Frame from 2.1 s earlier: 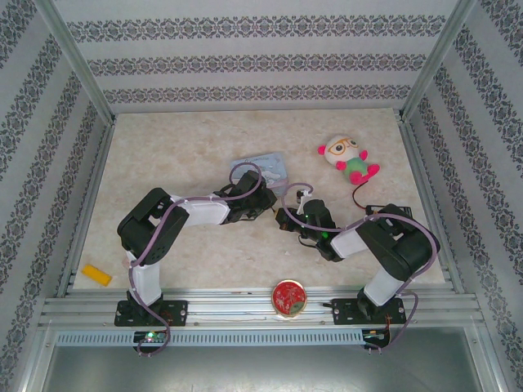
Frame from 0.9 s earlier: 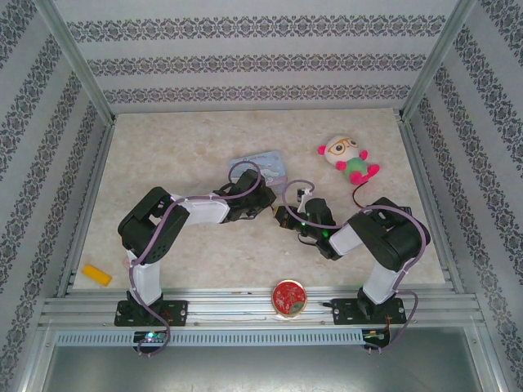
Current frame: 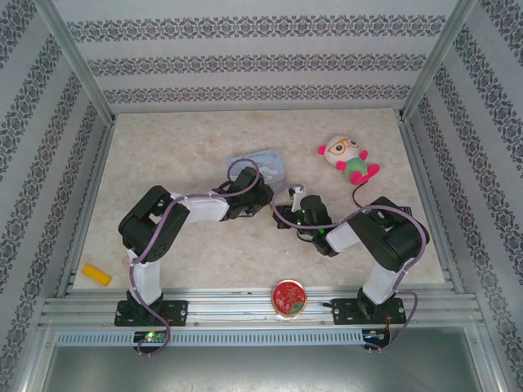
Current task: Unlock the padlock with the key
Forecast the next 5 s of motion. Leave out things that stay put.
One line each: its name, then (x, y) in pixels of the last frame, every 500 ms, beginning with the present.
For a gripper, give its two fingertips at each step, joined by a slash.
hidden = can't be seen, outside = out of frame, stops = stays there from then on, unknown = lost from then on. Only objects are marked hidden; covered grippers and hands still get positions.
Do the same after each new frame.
light blue tin box: (257, 173) (257, 172) (257, 171) (257, 171) (257, 170) (257, 168) (256, 166) (255, 164) (254, 162) (253, 162) (256, 165)
robot's left gripper: (266, 201)/(272, 197) (267, 201)/(272, 196) (266, 199)/(272, 195) (266, 199)/(272, 195) (266, 205)/(285, 191) (260, 202)/(280, 192) (256, 191)/(270, 182) (255, 193)/(269, 184) (259, 188)/(271, 180) (261, 183)/(264, 180) (261, 182)/(262, 181)
robot's right gripper: (272, 208)/(273, 208) (275, 205)/(275, 205) (272, 200)/(272, 200) (272, 200)/(273, 200) (275, 198)/(276, 198) (276, 197)/(276, 197) (274, 194)/(274, 194) (271, 191)/(271, 192) stops

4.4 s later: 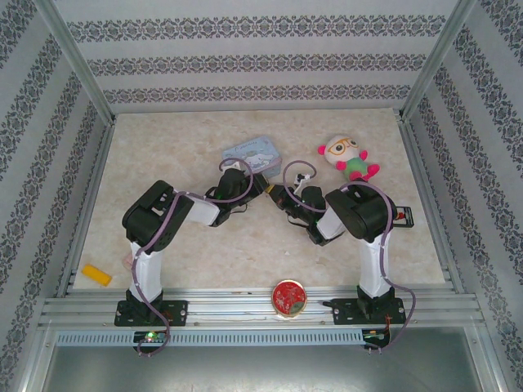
light blue tin box: (253, 162) (256, 165) (259, 167) (262, 170) (264, 173) (266, 175) (265, 175) (262, 173) (261, 172) stops
robot's left gripper: (261, 183)/(265, 180) (262, 181)/(262, 181) (264, 191)/(265, 190) (265, 198)/(265, 198) (264, 200)/(265, 200) (265, 201)/(266, 201) (265, 201)/(265, 201) (264, 200)/(264, 200) (264, 200)/(264, 200) (264, 203)/(268, 200) (259, 207)/(272, 196)
robot's right gripper: (269, 188)/(269, 189) (269, 189)/(269, 189) (272, 198)/(273, 200) (278, 214)/(281, 216) (268, 213)/(273, 213) (269, 216)/(276, 214) (267, 212)/(273, 210) (269, 210)/(272, 208) (271, 208)/(272, 208) (273, 205)/(273, 205) (274, 202)/(274, 202)

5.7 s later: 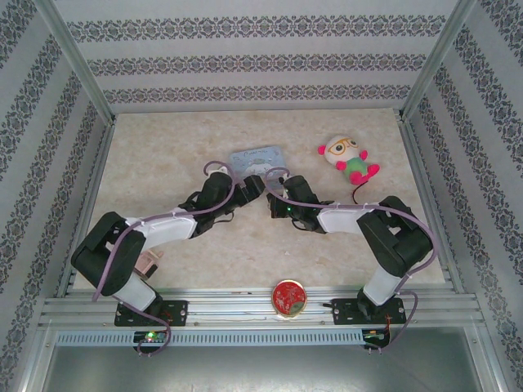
light blue tin box: (258, 171) (258, 171) (258, 171) (258, 171) (259, 170) (261, 171) (268, 177) (273, 187) stops
small black padlock: (266, 197) (266, 198) (266, 198) (266, 198) (267, 197) (270, 197) (275, 203) (283, 212) stops
small silver key: (268, 207) (267, 208) (267, 208) (267, 208) (269, 207) (271, 206) (276, 212) (284, 223) stops
robot's left gripper: (242, 195)/(262, 183) (222, 191)/(243, 179) (197, 186)/(220, 174) (188, 179)/(211, 166) (192, 175)/(214, 162) (195, 171)/(219, 158) (216, 177)/(243, 168) (232, 187)/(259, 180) (230, 193)/(257, 185) stops
robot's right gripper: (273, 203)/(273, 203) (270, 204)/(275, 204) (273, 198)/(280, 199) (266, 195)/(277, 196) (265, 197)/(276, 197) (269, 196)/(274, 196) (274, 205)/(276, 205) (283, 214)/(286, 214) stops

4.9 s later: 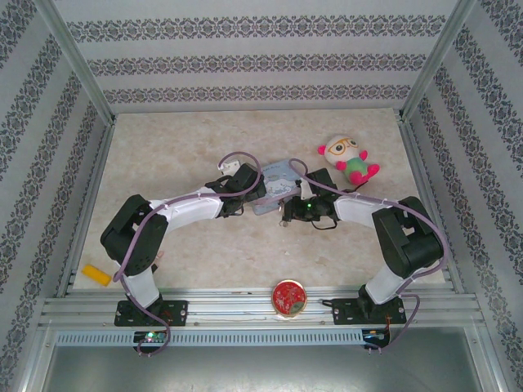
small black padlock: (285, 213) (286, 214) (287, 215) (288, 215) (288, 214) (288, 213) (288, 212) (288, 212) (289, 210) (290, 205) (290, 202)
small silver key: (284, 223) (284, 223) (284, 223) (284, 223) (284, 222) (284, 221) (284, 221) (284, 220) (284, 219) (285, 214) (286, 210)
robot's right gripper: (285, 213)/(290, 214) (288, 213)/(289, 214) (288, 213)/(289, 213) (289, 212)/(289, 213) (289, 212)/(289, 212) (289, 211)/(289, 211) (288, 211)/(289, 211) (288, 209)/(289, 210) (290, 206)/(290, 206) (292, 202)/(292, 202) (292, 199)/(292, 199)

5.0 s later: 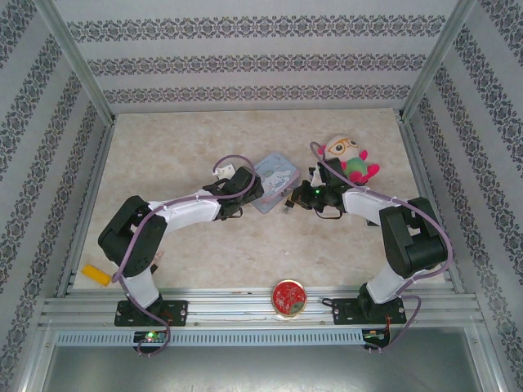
small black padlock: (290, 202) (293, 198) (296, 195) (299, 195) (302, 196) (308, 208) (314, 212) (319, 216) (320, 220) (316, 220) (315, 220)
small silver key: (286, 210) (289, 206) (292, 203) (295, 204) (298, 205) (306, 218) (311, 221) (318, 226) (323, 229) stops
robot's left gripper: (228, 198)/(253, 187) (228, 199)/(252, 187) (228, 199)/(252, 187) (226, 199)/(250, 186) (206, 200)/(229, 185) (204, 190)/(226, 175) (227, 194)/(245, 181) (229, 196)/(249, 181) stops
robot's right gripper: (292, 199)/(292, 199) (294, 196)/(294, 197) (298, 191)/(298, 191) (301, 186)/(301, 186) (304, 194)/(305, 194) (310, 207)/(310, 207) (314, 209)/(314, 209) (317, 219)/(317, 219) (321, 218)/(326, 217) (306, 218)/(315, 216) (297, 187)/(320, 189)

